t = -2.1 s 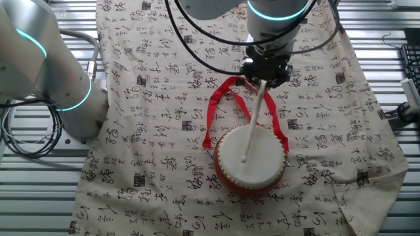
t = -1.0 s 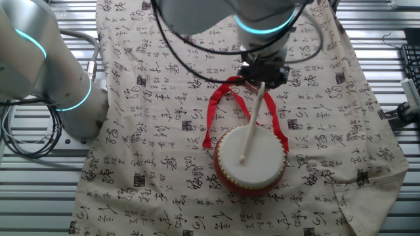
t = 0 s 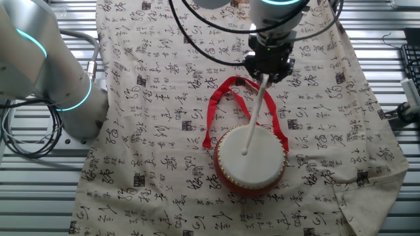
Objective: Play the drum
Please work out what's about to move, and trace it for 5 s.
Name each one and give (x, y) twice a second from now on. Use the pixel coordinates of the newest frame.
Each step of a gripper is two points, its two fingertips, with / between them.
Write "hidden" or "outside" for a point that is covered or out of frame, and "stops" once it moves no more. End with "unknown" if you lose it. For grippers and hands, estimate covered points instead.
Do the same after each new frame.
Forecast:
wooden drumstick: (255, 112) (255, 113) (254, 113) (253, 114) (253, 116) (250, 123) (246, 132) (244, 138) (244, 141) (243, 143) (243, 145)
gripper: (262, 84)/(267, 85) (261, 84)/(265, 85) (260, 85)/(265, 86) (260, 86)/(264, 87) (259, 87)/(264, 87) (255, 94)/(259, 95) (252, 100)/(257, 101) (250, 104)/(255, 105) (249, 107)/(253, 108) (249, 108)/(254, 109) (246, 110)/(250, 110)

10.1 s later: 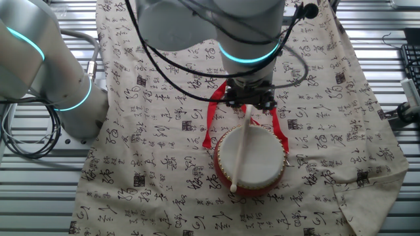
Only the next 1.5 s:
gripper: (241, 109)/(259, 110) (238, 104)/(270, 107) (241, 88)/(279, 95) (250, 74)/(282, 81)

